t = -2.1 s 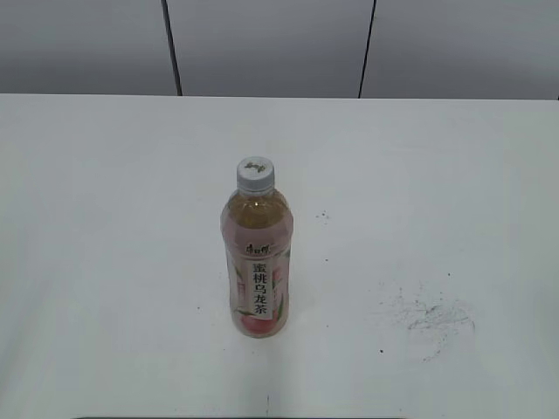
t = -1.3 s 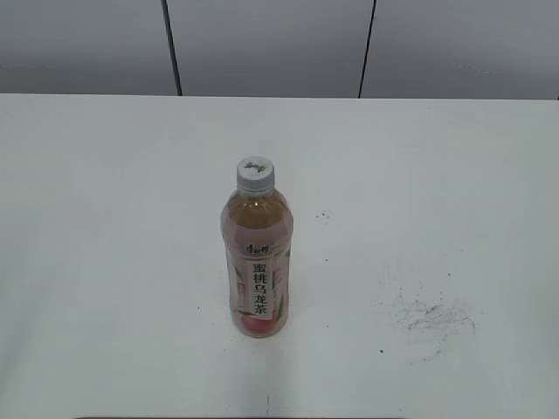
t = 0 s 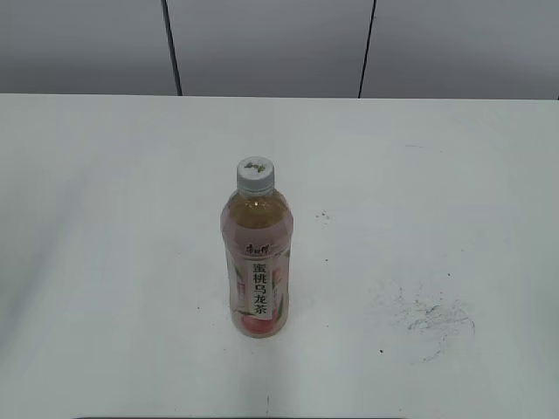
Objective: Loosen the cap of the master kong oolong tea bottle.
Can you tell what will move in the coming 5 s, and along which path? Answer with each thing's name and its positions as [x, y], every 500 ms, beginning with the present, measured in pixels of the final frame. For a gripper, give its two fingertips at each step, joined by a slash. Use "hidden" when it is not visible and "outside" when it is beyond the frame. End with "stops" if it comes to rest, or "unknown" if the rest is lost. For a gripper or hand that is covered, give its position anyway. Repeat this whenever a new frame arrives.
white bottle cap: [256, 173] [256, 173] [256, 173] [256, 173] [256, 173] [256, 173] [261, 168] [266, 166] [265, 172] stops
robot's left gripper: outside outside [38, 91]/[90, 98] [91, 146]/[135, 160] [153, 195]/[185, 227] [188, 220]/[210, 262] [219, 185]/[242, 228] [250, 202]/[269, 248] [277, 202]/[295, 247] [283, 198]/[303, 240] [285, 199]/[305, 240]

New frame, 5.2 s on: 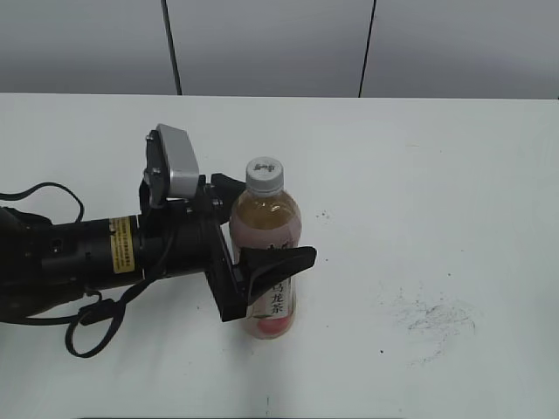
robot's left gripper: [289, 207]/[308, 248] [292, 211]/[307, 244] [297, 219]/[310, 255] [298, 212]/[309, 252] [297, 221]/[309, 259] stops
robot's right gripper: outside outside outside outside outside outside outside outside [546, 192]/outside [462, 106]/[498, 99] [379, 110]/[424, 96]

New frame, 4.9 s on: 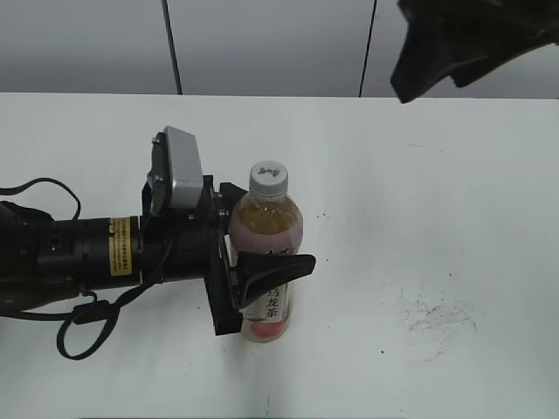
robot's right gripper: [398, 99]/[444, 86] [289, 174]/[337, 160] [249, 153]/[298, 142] [246, 170]/[293, 158] [240, 182]/[286, 162] [245, 186]/[289, 165] [251, 187]/[281, 172] [257, 190]/[275, 170] [267, 192]/[263, 166] [275, 189]/[246, 171] [264, 209]/[255, 156]

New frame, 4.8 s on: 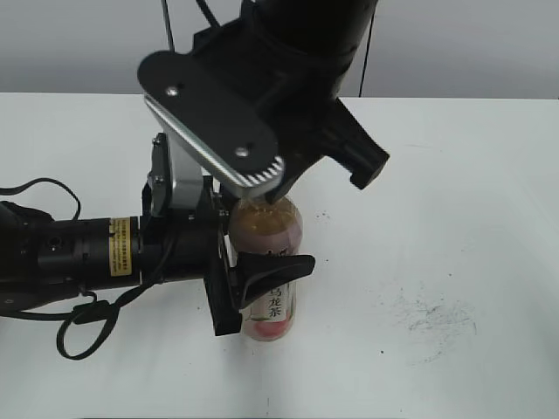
robot's right gripper: [274, 194]/[245, 169] [247, 207]/[274, 162] [268, 204]/[287, 183] [259, 198]/[285, 171] [255, 200]/[276, 180] [251, 198]/[274, 174] [252, 196]/[273, 174] [260, 199]/[281, 176] [265, 198]/[277, 177] [280, 199]/[262, 174] [284, 189]/[250, 182]

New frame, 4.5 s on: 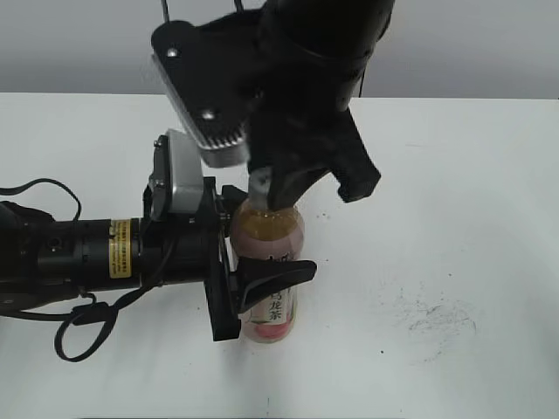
robot's right gripper: [280, 199]/[261, 174] [284, 189]/[250, 181] [280, 212]/[264, 157] [251, 203]/[291, 165] [264, 195]/[277, 174] [281, 197]/[258, 175] [281, 192]/[247, 186] [281, 206]/[287, 152] [261, 192]/[292, 172] [274, 197]/[270, 171] [279, 190]/[244, 185]

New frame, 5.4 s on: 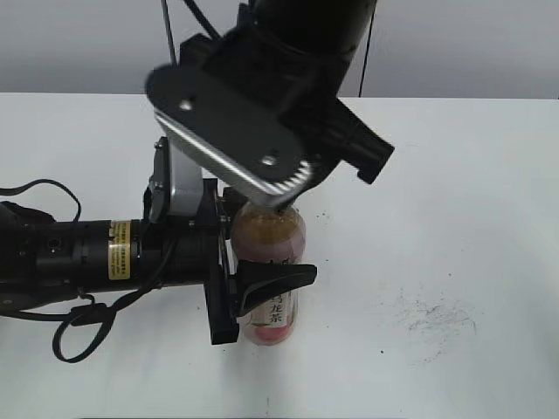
robot's right gripper: [279, 201]/[230, 166] [245, 194]/[289, 156] [247, 186]/[290, 164] [242, 195]/[280, 174] [254, 196]/[286, 176] [261, 194]/[279, 174] [279, 197]/[260, 172] [283, 190]/[250, 178] [269, 215]/[273, 158] [261, 199]/[279, 178] [280, 200]/[263, 174]

